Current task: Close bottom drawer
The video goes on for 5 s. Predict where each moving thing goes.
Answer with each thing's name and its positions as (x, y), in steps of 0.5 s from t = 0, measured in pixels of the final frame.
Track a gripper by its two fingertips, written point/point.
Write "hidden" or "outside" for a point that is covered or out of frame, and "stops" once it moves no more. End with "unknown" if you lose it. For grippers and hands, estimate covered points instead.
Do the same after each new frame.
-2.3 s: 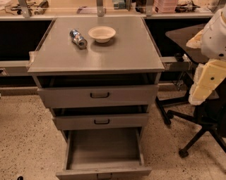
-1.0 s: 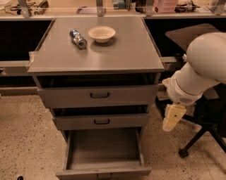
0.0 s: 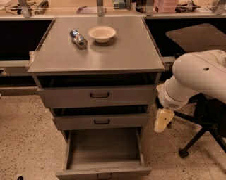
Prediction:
robot gripper with yellow fingers: (157, 87)/(158, 131) (148, 102)/(149, 142) (147, 104)/(148, 144) (144, 110)/(147, 148) (140, 122)/(143, 147) (139, 135)/(140, 143) (138, 140)/(139, 142) (138, 140)/(139, 142) (137, 145)/(138, 147) (136, 150)/(137, 153) (136, 152)/(137, 154)

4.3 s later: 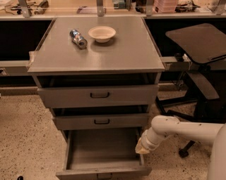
robot gripper with yellow fingers: (136, 150)/(137, 152) (136, 151)/(137, 154) (136, 153)/(137, 155) (134, 153)/(135, 156) (130, 158)/(131, 160) (127, 162)/(128, 164) (125, 165)/(126, 168) (124, 167)/(125, 169) (124, 168)/(125, 171) (125, 171)/(127, 174) (124, 172)/(125, 175)

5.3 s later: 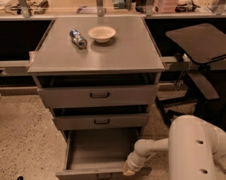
grey drawer with black handle: (104, 153) (104, 153) (104, 152) (103, 150) (103, 146) (103, 143) stops
robot gripper with yellow fingers: (123, 172)/(124, 175) (122, 172)/(123, 174) (122, 171)/(123, 173) (122, 168)/(124, 173) (123, 162)/(126, 176) (123, 155)/(128, 179) (123, 155)/(127, 179) (122, 159)/(123, 172) (122, 161)/(122, 167) (121, 161)/(122, 163) (121, 161)/(122, 162)

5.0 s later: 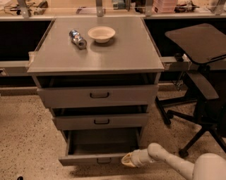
grey drawer with black handle: (103, 143) (103, 142) (103, 142) (103, 141) (103, 141) (103, 140) (103, 140) (103, 140) (103, 140) (103, 136) (103, 135)
robot gripper with yellow fingers: (121, 161)/(122, 162) (120, 159)/(121, 161) (120, 159)/(120, 161) (119, 158)/(120, 159) (120, 157)/(120, 158) (120, 156)/(120, 158) (120, 155)/(120, 157) (120, 156)/(120, 157) (120, 154)/(119, 159) (122, 149)/(121, 168) (123, 147)/(121, 172)

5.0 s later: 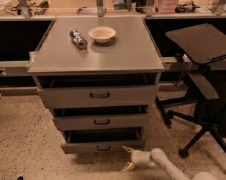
robot gripper with yellow fingers: (123, 147)/(121, 172) (119, 150)/(117, 165) (110, 161)/(110, 162) (106, 162)/(106, 163) (102, 162)/(102, 164) (103, 159)/(103, 161) (104, 155)/(104, 156) (104, 153)/(104, 155) (104, 152)/(105, 153) (104, 150)/(105, 152) (105, 149)/(105, 150)

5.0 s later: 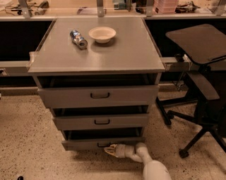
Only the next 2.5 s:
robot gripper with yellow fingers: (105, 149)/(105, 150) (105, 148)/(105, 149) (105, 147)/(106, 148) (105, 146)/(105, 149) (107, 144)/(105, 155) (108, 142)/(105, 161)

